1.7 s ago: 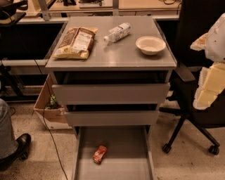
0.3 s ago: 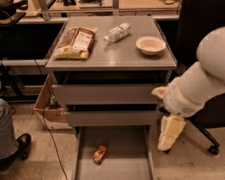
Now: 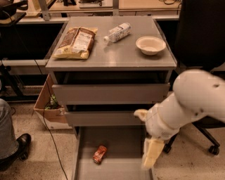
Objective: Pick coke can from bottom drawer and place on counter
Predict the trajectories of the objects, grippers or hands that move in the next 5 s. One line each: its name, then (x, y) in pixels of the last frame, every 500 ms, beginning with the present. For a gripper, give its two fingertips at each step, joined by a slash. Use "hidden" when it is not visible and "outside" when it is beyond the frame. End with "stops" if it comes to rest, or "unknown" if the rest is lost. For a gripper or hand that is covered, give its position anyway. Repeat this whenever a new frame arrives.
robot gripper: (134, 113)/(145, 168) (128, 121)/(138, 175) (116, 127)/(125, 177) (103, 133)/(111, 175) (95, 136)/(102, 175) (91, 139)/(97, 175) (86, 142)/(92, 175) (88, 145)/(94, 174) (89, 143)/(95, 173) (92, 141)/(100, 170) (95, 141)/(104, 167)

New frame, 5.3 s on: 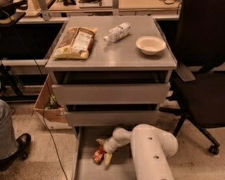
red coke can: (100, 154) (100, 155) (98, 156) (100, 155) (102, 155) (105, 151) (105, 146) (106, 142) (106, 142) (109, 136) (112, 126)
robot gripper: (96, 140)/(106, 165) (97, 144)/(104, 163) (98, 149)/(102, 161) (100, 147)/(104, 161) (102, 147)/(105, 161) (105, 143)/(108, 157) (106, 137)/(109, 152) (107, 134)/(110, 148) (107, 134)/(110, 148) (110, 127)/(113, 143) (114, 116)/(118, 133)

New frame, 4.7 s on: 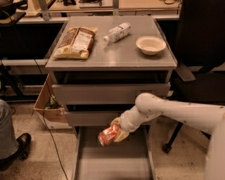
red coke can: (109, 135) (113, 122) (116, 113) (117, 103) (119, 90) (120, 70) (118, 57) (116, 51) (113, 50) (111, 51) (111, 52)
robot gripper: (110, 125)/(115, 142) (115, 111)/(119, 129) (118, 101)/(122, 121) (121, 91)/(124, 112) (123, 78)/(127, 99) (124, 57)/(127, 78) (123, 45)/(125, 66) (121, 40)/(122, 60) (118, 39)/(117, 59) (116, 40)/(115, 60) (116, 36)/(115, 62)

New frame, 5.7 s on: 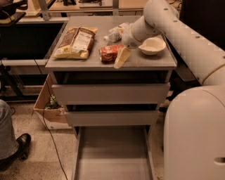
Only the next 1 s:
robot gripper: (116, 28)/(116, 67) (127, 31)/(129, 71) (144, 32)/(148, 78)

